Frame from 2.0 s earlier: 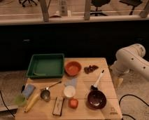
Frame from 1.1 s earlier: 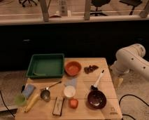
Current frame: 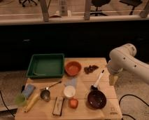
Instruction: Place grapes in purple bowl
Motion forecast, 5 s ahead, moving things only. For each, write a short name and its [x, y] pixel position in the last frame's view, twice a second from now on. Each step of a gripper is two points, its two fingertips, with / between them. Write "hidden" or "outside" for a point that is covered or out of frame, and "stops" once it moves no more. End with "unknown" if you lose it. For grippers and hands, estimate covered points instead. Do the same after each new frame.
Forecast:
robot's right gripper: [111, 85]/[107, 69] [109, 84]/[104, 68] [107, 82]/[102, 67] [105, 80]/[100, 66] [103, 78]/[99, 64] [103, 76]/[98, 62] [103, 75]/[99, 61] [102, 74]/[98, 60] [101, 74]/[98, 60] [100, 73]/[98, 61] [99, 73]/[97, 61]

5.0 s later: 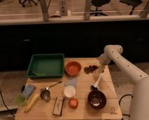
robot's right gripper: [99, 73]/[97, 61] [98, 74]/[96, 62] [98, 75]/[96, 64] [98, 76]/[96, 65] [98, 77]/[96, 65] [98, 77]/[96, 66] [98, 77]/[96, 66] [98, 77]/[96, 67] [98, 77]/[96, 68] [98, 74]/[97, 69] [98, 72]/[98, 71]

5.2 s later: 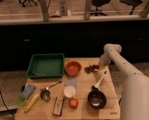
bunch of dark red grapes: [92, 69] [93, 68] [97, 68] [98, 67] [99, 67] [99, 69] [101, 71] [101, 74] [101, 77] [102, 80] [101, 83]
robot's right gripper: [99, 70]/[99, 69] [100, 69]/[100, 68] [102, 68]/[102, 67] [103, 67]/[102, 66] [104, 67]/[103, 66] [104, 68]/[103, 67] [105, 70]/[104, 69] [106, 73]/[105, 72] [107, 77]/[107, 76] [107, 80]/[107, 79] [107, 84]/[106, 83]

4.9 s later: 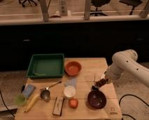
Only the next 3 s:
bunch of dark red grapes: [101, 83] [101, 85] [101, 87] [101, 89] [101, 90] stops
robot's right gripper: [107, 83]/[107, 82] [106, 86]/[105, 85] [105, 88]/[105, 87] [105, 90]/[104, 89] [104, 91]/[103, 90] [104, 92]/[103, 91] [104, 93]/[103, 92]

